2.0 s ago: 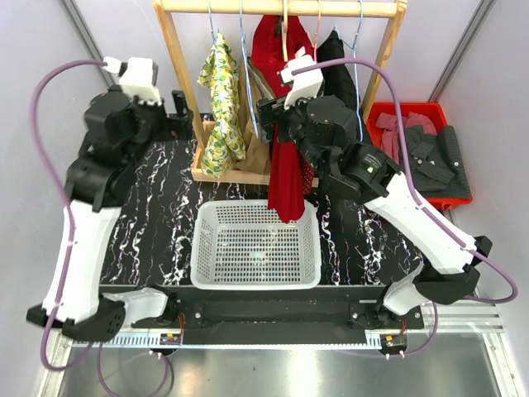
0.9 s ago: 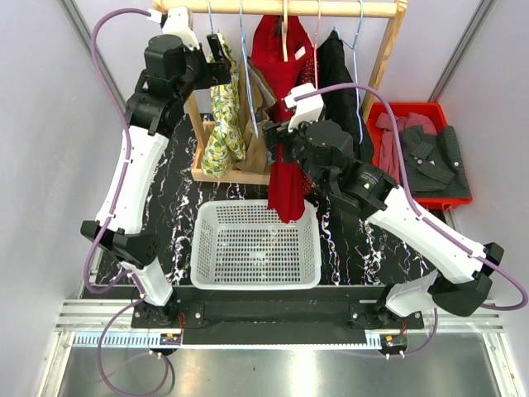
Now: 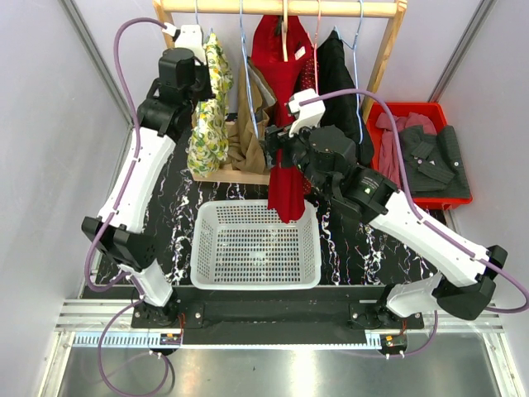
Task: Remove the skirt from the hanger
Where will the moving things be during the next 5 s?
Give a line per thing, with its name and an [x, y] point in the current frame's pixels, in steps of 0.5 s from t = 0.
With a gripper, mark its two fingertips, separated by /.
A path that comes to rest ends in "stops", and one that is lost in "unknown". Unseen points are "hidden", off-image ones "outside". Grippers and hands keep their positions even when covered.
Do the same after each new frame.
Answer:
lemon-print skirt: [210, 108] [189, 108] [180, 132] [180, 139] [178, 142] [180, 152] [195, 174] [238, 182] [301, 215] [272, 215] [241, 206]
light blue wire hanger: [200, 66] [167, 66] [152, 90] [157, 100] [154, 102] [159, 108] [178, 125] [182, 129] [183, 143] [179, 125] [178, 122]
robot's left gripper: [204, 79]/[204, 79] [167, 74]/[168, 74] [148, 108]/[148, 108] [157, 120]/[157, 120] [150, 122]/[150, 122] [152, 128]/[153, 128] [167, 140]/[167, 141] [171, 136]/[171, 136] [176, 150]/[177, 150] [170, 135]/[170, 135] [167, 135]/[168, 135]
robot's right gripper: [259, 141]/[287, 130] [237, 157]/[266, 140] [213, 185]/[229, 170] [189, 169]/[199, 162] [188, 177]/[197, 172] [180, 153]/[181, 150] [193, 162]/[193, 162] [257, 158]/[257, 158] [308, 143]/[308, 143] [247, 157]/[247, 157] [241, 163]/[241, 163]

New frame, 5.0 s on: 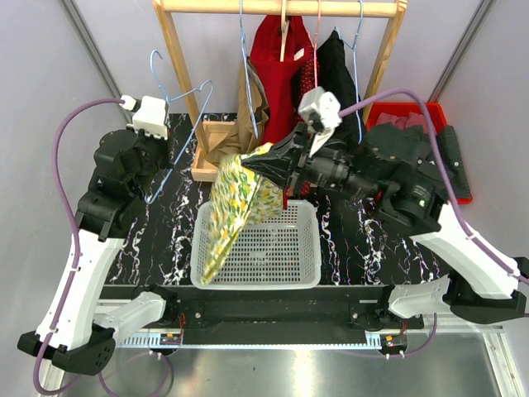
lemon-print skirt: [240, 203] [254, 236] [256, 248] stops
light blue wire hanger: [178, 122] [177, 114] [181, 83] [196, 55] [192, 60] [197, 61] stops
tan pleated skirt: [246, 126] [246, 126] [246, 126] [246, 126] [246, 126] [246, 126] [246, 126] [245, 128] [240, 129] [237, 126] [203, 158]
light blue wire hanger: [248, 69] [248, 69] [248, 69] [248, 69] [248, 69] [248, 69] [248, 69] [246, 69] [233, 67] [222, 61] [177, 78]
robot's left gripper: [168, 135]/[168, 135] [168, 136]/[168, 136] [170, 93]/[171, 93] [188, 54]/[189, 54] [184, 73]/[184, 73] [163, 71]/[199, 77] [204, 64]/[243, 74] [232, 80]/[263, 86] [234, 76]/[234, 76] [227, 64]/[227, 64] [163, 67]/[163, 67]
robot's right gripper: [242, 159]/[242, 159] [243, 194]/[243, 194] [243, 231]/[254, 219] [234, 230]/[256, 204] [245, 221]/[268, 193] [244, 217]/[268, 189] [244, 214]/[269, 188] [253, 208]/[280, 183] [254, 207]/[281, 182] [253, 207]/[280, 182] [248, 198]/[276, 171]

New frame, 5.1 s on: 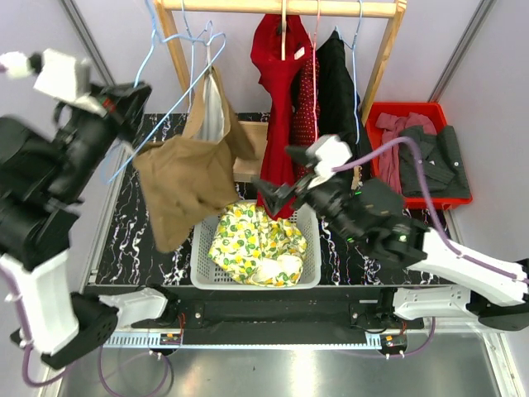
tan pleated skirt: [193, 168] [194, 211] [195, 218] [192, 221] [192, 222] [201, 222] [214, 215] [214, 219] stops
light blue wire hanger: [164, 84] [183, 120] [178, 141] [174, 147] [172, 147] [187, 149] [193, 151] [191, 155] stops
robot's left gripper: [148, 83]/[148, 83] [171, 120]/[171, 120] [168, 141]/[168, 141] [159, 148]/[159, 148] [160, 148]/[160, 148] [170, 157]/[170, 158] [169, 163]/[170, 163] [172, 166]/[172, 167] stops
robot's right gripper: [251, 177]/[283, 148] [238, 154]/[273, 121] [236, 157]/[269, 128] [237, 155]/[267, 128] [237, 147]/[239, 145] [242, 137]/[242, 137] [272, 127]/[272, 127] [268, 130]/[297, 110] [269, 131]/[285, 119] [249, 146]/[265, 132] [251, 144]/[256, 140]

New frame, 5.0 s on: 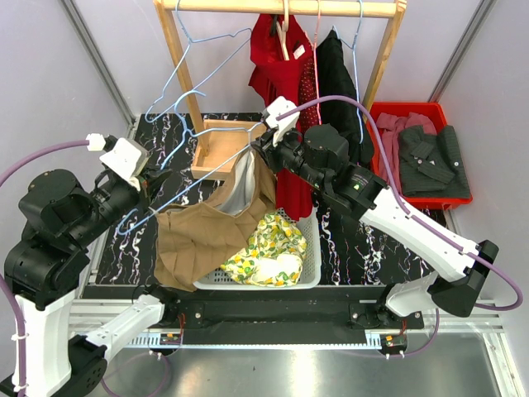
light blue wire hanger: [190, 159] [190, 159] [190, 160] [191, 163] [192, 165] [193, 167] [193, 176] [200, 159] [206, 140] [210, 139] [216, 140]
robot's left gripper: [172, 167]/[172, 168] [171, 168]/[171, 168] [172, 169]/[172, 169] [172, 172]/[172, 172] [172, 174]/[172, 175] [175, 174]/[175, 174] [179, 179]/[180, 179] [135, 154]/[174, 181] [116, 186]/[147, 195] [139, 175]/[176, 186] [173, 195]/[174, 195]
robot's right gripper: [251, 144]/[256, 140] [248, 147]/[259, 136] [247, 141]/[253, 136] [248, 138]/[250, 136] [252, 133]/[258, 127] [221, 158]/[240, 130] [215, 136]/[216, 135] [231, 119]/[231, 118] [240, 103]/[240, 103] [244, 106]/[244, 106] [250, 105]/[250, 105]

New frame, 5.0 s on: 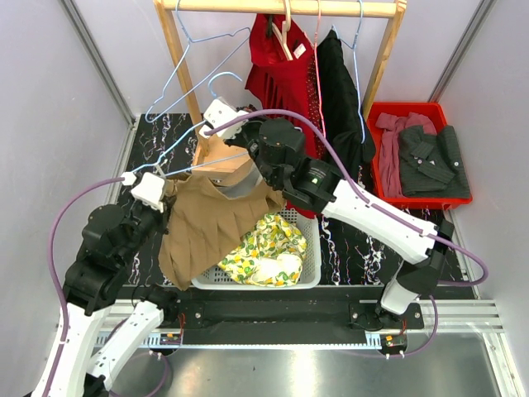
tan pleated skirt: [213, 218] [203, 203] [189, 213] [187, 217] [192, 224] [201, 222] [207, 220] [214, 216] [232, 211] [245, 222] [263, 213]
light blue wire hanger: [215, 140] [223, 138] [228, 143] [222, 159] [226, 181] [245, 177] [257, 174] [281, 157] [257, 133] [246, 104] [248, 74]
robot's left gripper: [173, 195]/[176, 196] [144, 183]/[144, 183] [135, 184]/[135, 185] [138, 187]/[138, 187] [146, 185]/[147, 186] [149, 184]/[150, 185] [157, 182]/[162, 185] [159, 181]/[163, 184] [213, 168]/[214, 169] [233, 190]/[252, 209] [193, 155]/[219, 184]
robot's right gripper: [249, 105]/[249, 105] [263, 108]/[263, 108] [266, 118]/[266, 118] [252, 135]/[252, 135] [265, 156]/[265, 156] [292, 144]/[292, 144] [303, 153]/[303, 153] [319, 140]/[319, 140] [298, 108]/[298, 108] [293, 75]/[293, 75] [314, 43]/[315, 43]

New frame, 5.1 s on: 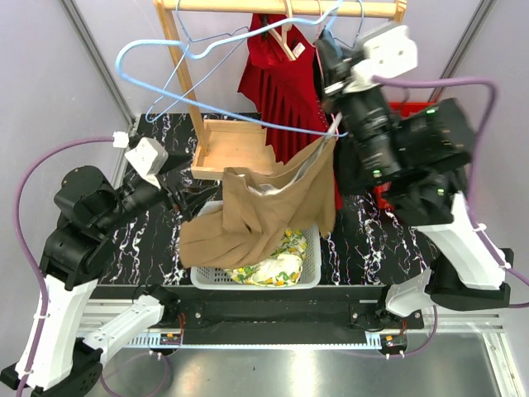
tan pleated skirt: [264, 212] [296, 240] [288, 246] [286, 249] [286, 248] [286, 247] [283, 243] [283, 240] [283, 238] [273, 217] [273, 228]
light blue wire hanger: [248, 70] [223, 110] [192, 159] [181, 186] [182, 190] [183, 180] [177, 181] [170, 179] [167, 179] [164, 191] [152, 179]
robot's left gripper: [193, 155]/[219, 184] [145, 153]/[182, 178] outside/[69, 180] [113, 145]/[157, 177] [149, 158]/[169, 176] [165, 172]/[165, 172] [155, 176]/[156, 176] [141, 171]/[141, 171] [139, 175]/[139, 175] [134, 193]/[135, 193] [119, 188]/[120, 188]
robot's right gripper: [319, 39]/[319, 39] [267, 86]/[267, 86] [234, 128]/[234, 128] [216, 142]/[216, 142] [214, 148]/[214, 148] [212, 138]/[212, 138] [236, 161]/[271, 132] [248, 193]/[275, 167] [253, 184]/[253, 184] [267, 141]/[267, 141] [267, 168]/[267, 168]

